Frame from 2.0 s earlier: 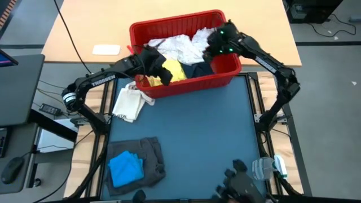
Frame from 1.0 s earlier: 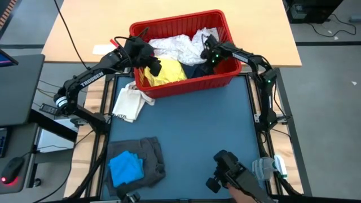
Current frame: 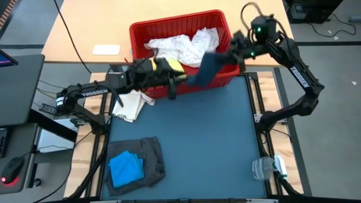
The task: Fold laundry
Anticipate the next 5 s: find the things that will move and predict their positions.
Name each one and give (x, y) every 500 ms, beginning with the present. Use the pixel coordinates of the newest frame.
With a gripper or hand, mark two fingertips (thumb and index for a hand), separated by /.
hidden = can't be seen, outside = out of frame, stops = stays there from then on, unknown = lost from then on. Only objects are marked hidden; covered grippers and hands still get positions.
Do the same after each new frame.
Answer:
navy blue cloth: (208, 70) (210, 129) (202, 137) (194, 142) (189, 142) (188, 141) (188, 139) (190, 134) (191, 126) (193, 119) (194, 121)
robot's left gripper: (187, 75)/(189, 79) (189, 92)/(190, 97) (176, 127)/(178, 131) (188, 129)/(189, 135) (192, 127)/(193, 139) (192, 129)/(192, 130) (191, 131)/(190, 131) (188, 128)/(188, 129) (189, 119)/(189, 120) (189, 106)/(189, 107) (186, 146)/(186, 146)
robot's right gripper: (214, 64)/(214, 63) (213, 113)/(213, 113) (203, 134)/(203, 133) (199, 139)/(199, 138) (193, 133)/(192, 132) (194, 125)/(193, 118) (205, 133)/(205, 124) (200, 132)/(198, 125) (195, 127)/(194, 125) (199, 108)/(199, 107) (199, 147)/(199, 147)

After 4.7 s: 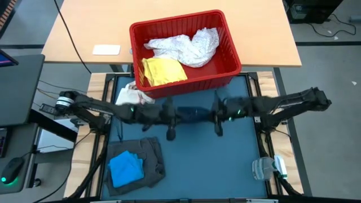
navy blue cloth: (193, 116) (194, 124) (194, 133) (195, 140) (195, 140) (194, 141) (189, 140) (182, 139) (158, 150) (133, 160) (128, 165)
robot's left gripper: (189, 121)/(189, 122) (187, 143)/(187, 144) (186, 127)/(187, 128) (180, 134)/(185, 137) (171, 139)/(177, 142) (176, 137)/(186, 139) (186, 138)/(189, 139) (182, 132)/(182, 132) (150, 149)/(151, 150) (123, 163)/(124, 164) (120, 165)/(122, 168)
robot's right gripper: (200, 121)/(200, 121) (198, 147)/(198, 146) (199, 133)/(201, 132) (204, 132)/(210, 129) (206, 136)/(214, 130) (198, 141)/(206, 136) (193, 142)/(196, 140) (185, 137)/(186, 137) (156, 144)/(156, 144) (133, 161)/(133, 161) (138, 167)/(141, 165)

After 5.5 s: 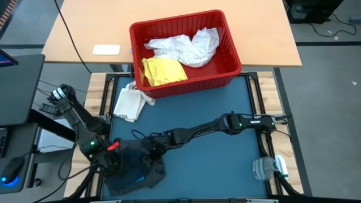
yellow shirt: (164, 71) (164, 71) (164, 71) (164, 71) (164, 71) (164, 71) (160, 63) (160, 63) (160, 63) (157, 57) (160, 60)
hand on the left: outside outside outside outside outside (144, 198)/(130, 194) (144, 176)/(129, 170) (143, 172)/(125, 168) (141, 169)/(121, 166) (137, 180)/(121, 169) outside
robot's left gripper: (120, 158)/(126, 166) (119, 152)/(126, 161) (128, 148)/(132, 159) (141, 117)/(150, 125) (152, 76)/(162, 81) (156, 53)/(164, 57) (154, 49)/(160, 56) (152, 50)/(158, 58) (153, 56)/(156, 60) (156, 33)/(157, 33) (155, 8)/(155, 9)
robot's right gripper: (144, 165)/(147, 161) (144, 168)/(146, 162) (141, 165)/(142, 161) (159, 142)/(159, 137) (175, 73)/(177, 69) (188, 47)/(191, 44) (192, 47)/(196, 45) (192, 47)/(196, 45) (192, 48)/(195, 46) (193, 52)/(197, 50) (197, 52)/(200, 50)

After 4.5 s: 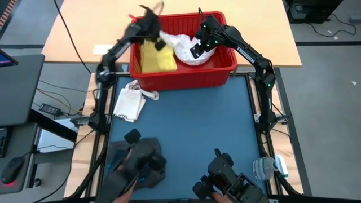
yellow shirt: (157, 57) (160, 60) (162, 64) (163, 64) (163, 62) (170, 61) (178, 62) (185, 82) (187, 117) (184, 135) (183, 135)
white patterned cloth: (186, 48) (185, 52) (183, 56) (183, 57) (183, 54) (192, 52) (200, 52) (197, 60) (195, 64) stops
hand on the right: (213, 193)/(226, 192) outside outside outside outside outside (250, 193)/(261, 188) (261, 201)/(270, 196) outside outside outside
robot's left gripper: (156, 33)/(157, 33) (155, 8)/(155, 9) (174, 41)/(175, 42) (175, 39)/(176, 40) (169, 37)/(170, 38) (167, 44)/(168, 46) (176, 38)/(177, 40) (186, 64)/(186, 65) (193, 135)/(194, 136) (190, 137)/(194, 140) (169, 106)/(175, 112)
robot's right gripper: (193, 52)/(197, 50) (197, 52)/(200, 50) (206, 54)/(208, 51) (196, 72)/(195, 63) (186, 52)/(186, 51) (213, 21)/(214, 20) (215, 23)/(222, 19) (219, 34)/(225, 29) (218, 54)/(223, 47) (208, 74)/(212, 67) (200, 90)/(204, 85)

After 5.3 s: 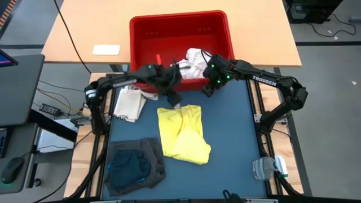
yellow shirt: (183, 135) (183, 135) (183, 135) (183, 135) (183, 135) (183, 135) (183, 135) (184, 136) (190, 139) (197, 149) (200, 149)
white patterned cloth: (194, 65) (191, 51) (187, 37) (184, 26) stops
red laundry basket: (182, 51) (178, 41) (175, 32) (172, 24) stops
robot's left gripper: (170, 93)/(174, 99) (171, 47)/(176, 50) (176, 68)/(178, 72) (177, 105)/(178, 109) (168, 126)/(170, 131) (161, 112)/(163, 117) (167, 106)/(168, 111) (165, 104)/(166, 109) (169, 111)/(170, 116) (178, 122)/(179, 127) (177, 121)/(179, 124)
robot's right gripper: (201, 90)/(206, 85) (207, 51)/(213, 48) (198, 86)/(203, 83) (194, 135)/(197, 131) (197, 152)/(199, 146) (196, 146)/(200, 141) (192, 130)/(196, 125) (193, 140)/(194, 138) (214, 166)/(214, 166) (234, 200)/(236, 195) (212, 149)/(217, 145)

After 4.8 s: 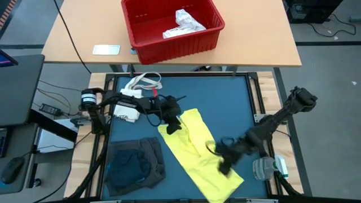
yellow shirt: (201, 155) (198, 140) (194, 125) (192, 113) (192, 113) (195, 122) (198, 130) (198, 130) (198, 130) (201, 132) (202, 134)
robot's left gripper: (180, 124)/(181, 128) (168, 111)/(171, 113) (162, 101)/(165, 103) (165, 99)/(167, 102) (159, 106)/(161, 109) (153, 113)/(154, 115) (172, 106)/(173, 109) (178, 103)/(179, 106) (177, 100)/(178, 103) stops
robot's right gripper: (218, 171)/(221, 166) (205, 136)/(209, 133) (203, 108)/(206, 106) (209, 124)/(213, 122) (212, 138)/(216, 136) (219, 148)/(222, 146) (218, 129)/(221, 127) (207, 124)/(210, 119) (215, 126)/(215, 125) (250, 145)/(250, 145) (247, 148)/(245, 143)

